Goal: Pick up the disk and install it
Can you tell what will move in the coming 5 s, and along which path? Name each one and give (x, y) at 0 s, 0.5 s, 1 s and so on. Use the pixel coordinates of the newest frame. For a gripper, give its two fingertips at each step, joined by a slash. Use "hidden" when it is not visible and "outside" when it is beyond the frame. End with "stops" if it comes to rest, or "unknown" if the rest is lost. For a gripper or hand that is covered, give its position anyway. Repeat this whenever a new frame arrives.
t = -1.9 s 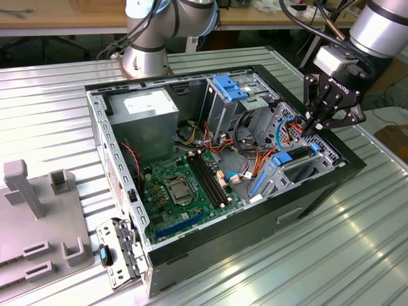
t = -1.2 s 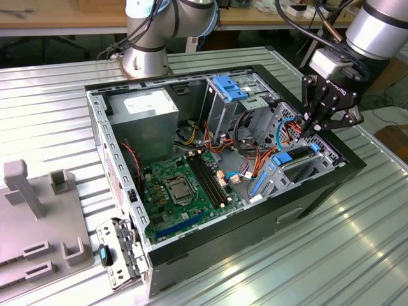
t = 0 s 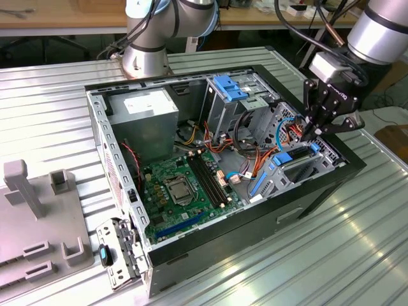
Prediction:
gripper: (310, 132)/(312, 135) (308, 133)/(311, 136) (311, 137)/(313, 140) (309, 142)/(311, 144) stops

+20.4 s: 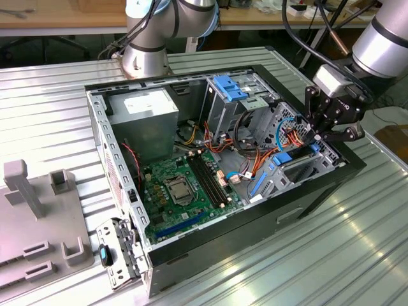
gripper: (310, 139)/(310, 140) (310, 139)/(311, 139) (309, 140)/(309, 140) (314, 135)/(315, 135) (322, 123)/(322, 123) (313, 114)/(313, 114) (306, 109)/(306, 109) (304, 107)/(308, 111) (298, 108)/(305, 115) (297, 111)/(303, 118) (298, 113)/(301, 117)

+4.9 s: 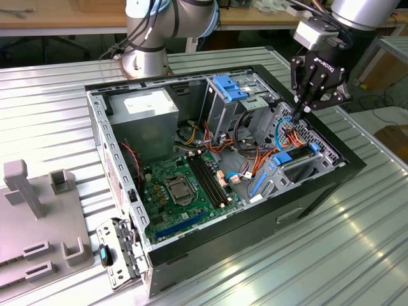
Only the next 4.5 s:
gripper: (297, 112)/(303, 118) (300, 115)/(300, 115) (300, 115)/(300, 115) (298, 114)/(301, 117) (298, 116)/(301, 119) (298, 120)/(301, 122) (299, 123)/(301, 125) (301, 126)/(302, 126) (303, 127)/(303, 127) (304, 129)/(307, 131)

